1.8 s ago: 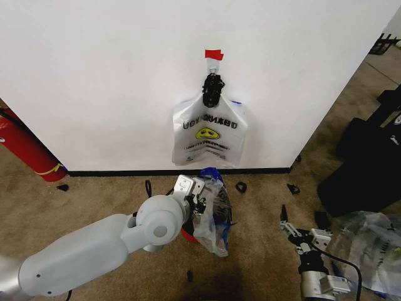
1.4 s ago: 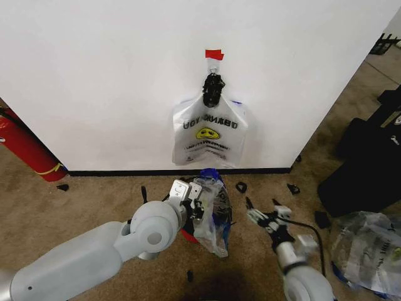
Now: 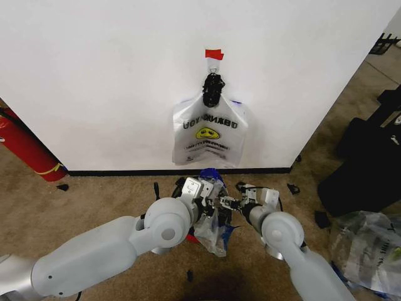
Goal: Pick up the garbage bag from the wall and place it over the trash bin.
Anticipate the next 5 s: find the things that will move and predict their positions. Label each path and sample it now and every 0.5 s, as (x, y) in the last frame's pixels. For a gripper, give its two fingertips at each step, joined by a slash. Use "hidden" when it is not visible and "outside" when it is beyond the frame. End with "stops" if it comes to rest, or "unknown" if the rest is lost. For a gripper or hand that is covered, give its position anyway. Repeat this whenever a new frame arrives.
clear smiley garbage bag with blue trim: (212, 212) (212, 212) (212, 212) (215, 210) (217, 206) (209, 200) (203, 196) (206, 192) (213, 191) (217, 189) (222, 185)
red trash bin with black rim: (202, 208) (202, 208) (202, 208) (203, 207) (205, 205) (204, 204) (204, 202) (209, 198) (215, 196) (220, 193) (225, 189)
robot's left gripper: (212, 200)/(212, 200) (211, 201)/(211, 201) (210, 201)/(211, 201) (207, 201)/(207, 202) (200, 192)/(201, 192) (182, 187)/(182, 187) (161, 183)/(161, 183) (161, 192)/(161, 192) (172, 197)/(175, 198) (160, 187)/(178, 189) (191, 189)/(217, 186)
robot's right gripper: (243, 197)/(223, 193) (240, 206)/(220, 201) (232, 203)/(224, 200) (229, 201)/(228, 201) (232, 200)/(232, 200) (232, 200)/(231, 200) (231, 199)/(230, 199) (241, 194)/(241, 194) (243, 192)/(243, 192) (252, 193)/(252, 193) (257, 191)/(257, 191)

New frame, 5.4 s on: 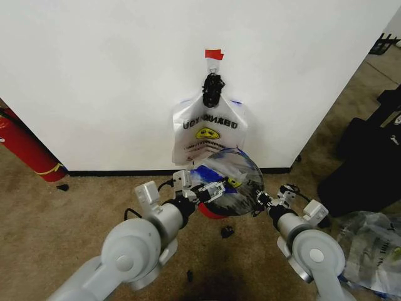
robot's left gripper: (204, 185)/(225, 178) (205, 186)/(226, 179) (207, 185)/(226, 178) (209, 184)/(228, 177) (216, 184)/(233, 178) (221, 183)/(228, 180) (224, 182)/(224, 182) (218, 195)/(218, 195) (214, 221)/(214, 221) (223, 227)/(223, 227) (213, 233)/(221, 231)

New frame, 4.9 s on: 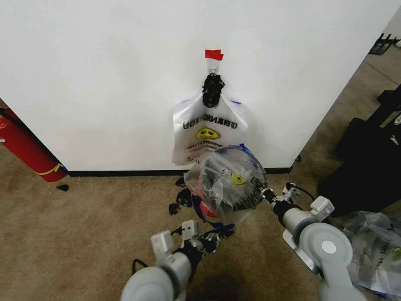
clear smiley garbage bag with blue trim: (225, 186) (236, 195) (237, 201) (239, 206) (241, 212) (241, 212) (242, 212) (242, 213) (242, 215) (241, 212) (236, 191)
red trash bin with black rim: (231, 182) (237, 190) (238, 196) (239, 203) (240, 209) (240, 209) (240, 209) (239, 210) (239, 213) (237, 209) (235, 188)
robot's left gripper: (217, 230)/(223, 229) (186, 206)/(206, 205) (192, 172)/(217, 177) (197, 174)/(220, 178) (202, 181)/(224, 187) (206, 182)/(223, 185) (215, 183)/(219, 183) (212, 177)/(212, 177) (207, 174)/(208, 174) (203, 177)/(205, 177) (174, 172)/(191, 174)
robot's right gripper: (259, 187)/(258, 187) (263, 188)/(263, 187) (252, 177)/(251, 177) (255, 185)/(255, 185) (258, 183)/(258, 183) (257, 185)/(257, 185) (258, 183)/(258, 183) (259, 184)/(258, 184) (259, 184)/(259, 185) (258, 184)/(258, 185) (253, 176)/(253, 176)

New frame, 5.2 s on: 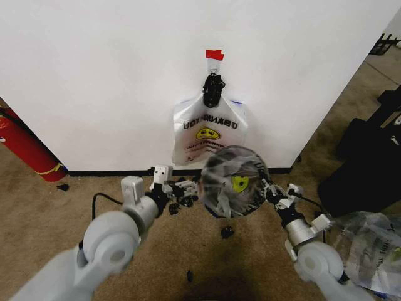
clear smiley garbage bag with blue trim: (234, 182) (239, 194) (241, 184) (241, 181) (238, 178) (236, 176) (236, 176) (240, 175) (245, 174) stops
red trash bin with black rim: (234, 180) (239, 191) (241, 182) (241, 179) (237, 176) (236, 174) (237, 174) (240, 173) (244, 171) stops
robot's left gripper: (175, 171)/(198, 174) (191, 186)/(215, 192) (200, 191)/(206, 194) (219, 185)/(219, 185) (242, 173)/(242, 173) (242, 177)/(242, 177) (235, 178)/(235, 178) (235, 178)/(235, 178) (241, 178)/(241, 178) (256, 163)/(256, 163) (257, 167)/(258, 167)
robot's right gripper: (260, 173)/(259, 173) (268, 192)/(268, 192) (271, 187)/(271, 186) (271, 184)/(270, 184) (266, 180)/(266, 180) (265, 177)/(265, 177) (266, 178)/(266, 177) (269, 178)/(269, 178) (274, 179)/(274, 179) stops

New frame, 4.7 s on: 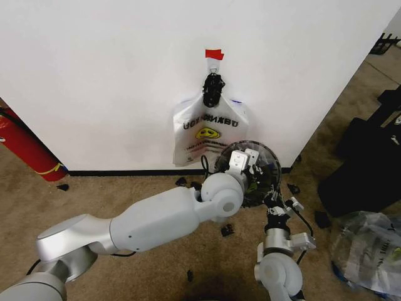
clear smiley garbage bag with blue trim: (246, 174) (243, 176) (242, 175) (239, 176) (237, 178) (237, 178) (240, 176) (245, 172) (245, 171) (240, 172) (238, 174)
red trash bin with black rim: (246, 172) (244, 174) (242, 173) (240, 174) (238, 176) (237, 176) (240, 173) (244, 169) (244, 168) (239, 169) (238, 171)
robot's left gripper: (258, 165)/(258, 165) (252, 163)/(252, 163) (248, 167)/(248, 167) (243, 166)/(243, 166) (241, 171)/(241, 171) (242, 176)/(242, 176) (249, 177)/(249, 177) (253, 176)/(253, 176) (241, 179)/(241, 179) (249, 182)/(249, 182) (251, 173)/(251, 173)
robot's right gripper: (274, 181)/(274, 180) (273, 182)/(273, 182) (272, 180)/(272, 180) (270, 180)/(270, 180) (268, 181)/(268, 181) (267, 182)/(267, 181) (270, 178)/(269, 178) (277, 171)/(277, 171) (275, 169)/(274, 169) (268, 169)/(268, 169) (267, 169)/(267, 169)

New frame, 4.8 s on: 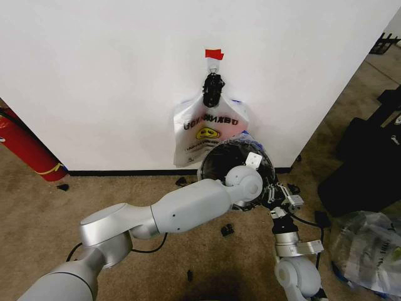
clear smiley garbage bag with blue trim: (237, 172) (240, 176) (246, 178) (236, 191) (226, 200) (217, 204) (208, 208) (205, 209) stops
red trash bin with black rim: (237, 170) (239, 172) (246, 177) (235, 190) (226, 200) (217, 203) (208, 207) (205, 209) stops
robot's left gripper: (251, 178)/(251, 178) (251, 175)/(251, 175) (257, 179)/(269, 185) (204, 156)/(229, 161) (148, 172)/(174, 172) (108, 178)/(136, 171) (111, 178)/(138, 170) (111, 178)/(138, 170) (106, 173)/(135, 168) (121, 172)/(151, 172) (118, 177)/(149, 176)
robot's right gripper: (268, 169)/(267, 169) (270, 172)/(269, 172) (274, 178)/(274, 178) (267, 187)/(267, 186) (253, 196)/(253, 196) (234, 197)/(233, 196) (236, 199)/(232, 197) (241, 200)/(227, 194) (278, 177)/(253, 178) (317, 196)/(283, 192) (308, 191)/(275, 188)

